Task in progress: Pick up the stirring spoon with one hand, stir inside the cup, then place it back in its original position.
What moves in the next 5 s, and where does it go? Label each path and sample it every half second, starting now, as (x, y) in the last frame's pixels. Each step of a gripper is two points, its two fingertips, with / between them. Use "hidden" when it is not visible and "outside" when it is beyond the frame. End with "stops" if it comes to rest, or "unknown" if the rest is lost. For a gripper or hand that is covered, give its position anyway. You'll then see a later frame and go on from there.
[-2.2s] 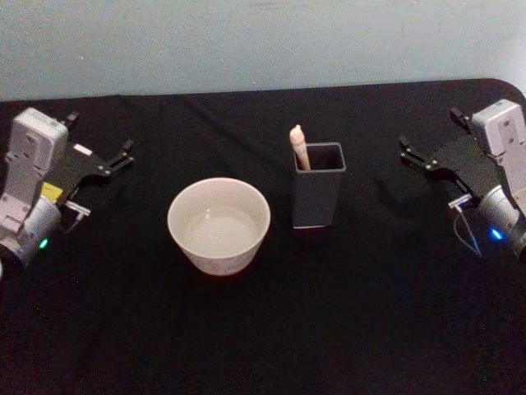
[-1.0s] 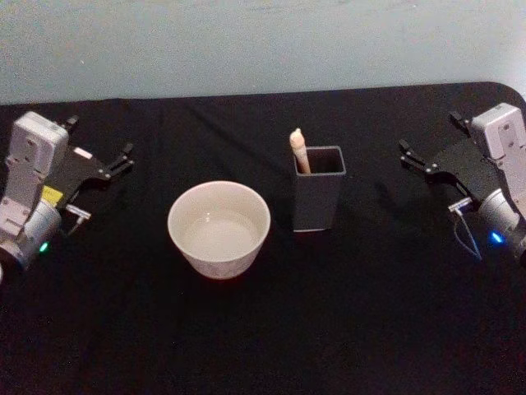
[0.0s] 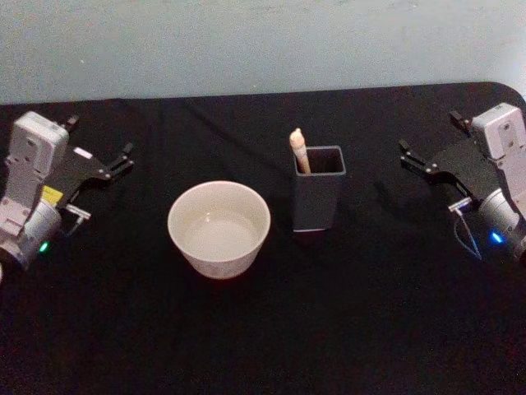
robot's right gripper: (404, 139)/(453, 112) (404, 139)/(453, 112) (399, 128)/(447, 101) (360, 129)/(403, 99) (314, 153)/(350, 119) (290, 152)/(326, 119) (280, 150)/(315, 118) (278, 151)/(313, 119) (280, 148)/(310, 121) (288, 141)/(302, 128) (292, 138)/(300, 131)

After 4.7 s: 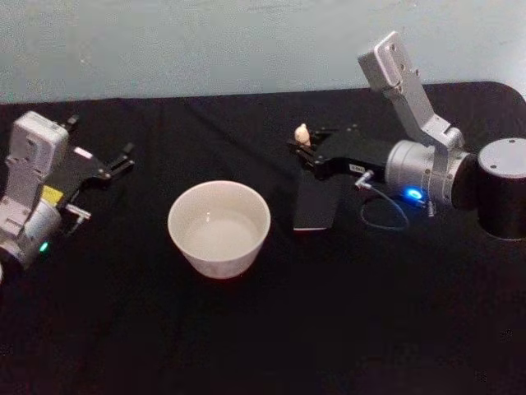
metal spoon with beige handle: (308, 170) (308, 169) (312, 134) (318, 82) (280, 102) (238, 145) (223, 180) (216, 185) (219, 183) (223, 189) (222, 203)
robot's right gripper: (292, 138)/(300, 131) (293, 138)/(301, 130) (301, 102)/(310, 95) (318, 36)/(328, 30) (277, 54)/(287, 47) (227, 106)/(236, 96) (208, 149)/(216, 139) (198, 155)/(206, 146) (204, 146)/(212, 138) (219, 157)/(227, 148) (215, 174)/(223, 164)

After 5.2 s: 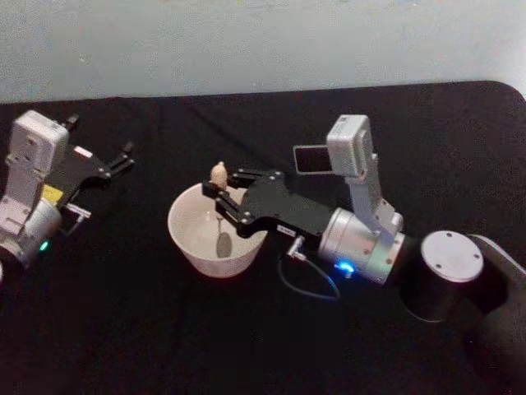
metal spoon with beige handle: (221, 209) (205, 196) (219, 179) (233, 184) (229, 200) (216, 202) (214, 185) (229, 184) (238, 200) (227, 213) (215, 203)
robot's right gripper: (205, 179)/(213, 170) (190, 165)/(198, 156) (206, 146)/(215, 138) (223, 151)/(231, 143) (216, 173)/(224, 164) (191, 176)/(200, 166) (195, 149)/(204, 141) (216, 148)/(225, 140) (229, 166)/(237, 158) (217, 189)/(225, 179) (194, 171)/(203, 162)

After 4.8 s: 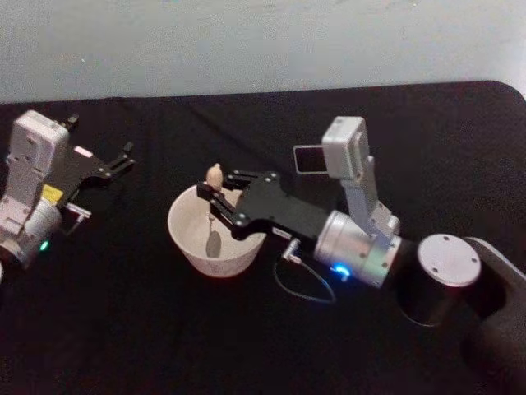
metal spoon with beige handle: (214, 211) (216, 190) (222, 178) (231, 146) (275, 98) (310, 95) (315, 117) (314, 144) (313, 170) (313, 170) (306, 170)
robot's right gripper: (200, 180)/(209, 170) (198, 158)/(207, 149) (213, 151)/(222, 142) (219, 116)/(228, 107) (268, 52)/(279, 44) (307, 55)/(319, 47) (311, 79)/(322, 72) (308, 119)/(318, 112) (307, 134)/(317, 128) (306, 133)/(318, 126) (294, 138)/(328, 118)

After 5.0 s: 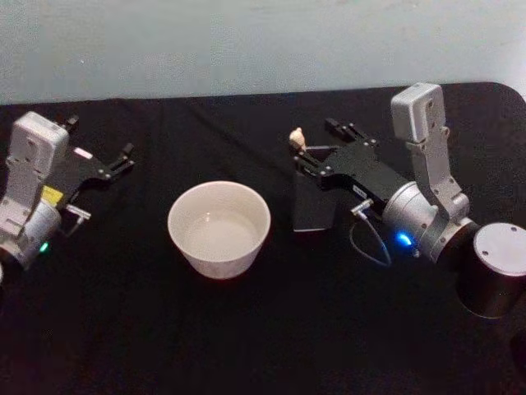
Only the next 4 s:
robot's right gripper: (294, 138)/(328, 118) (289, 135)/(335, 108) (345, 75)/(397, 57) (355, 133)/(402, 116) (354, 140)/(401, 123) stops

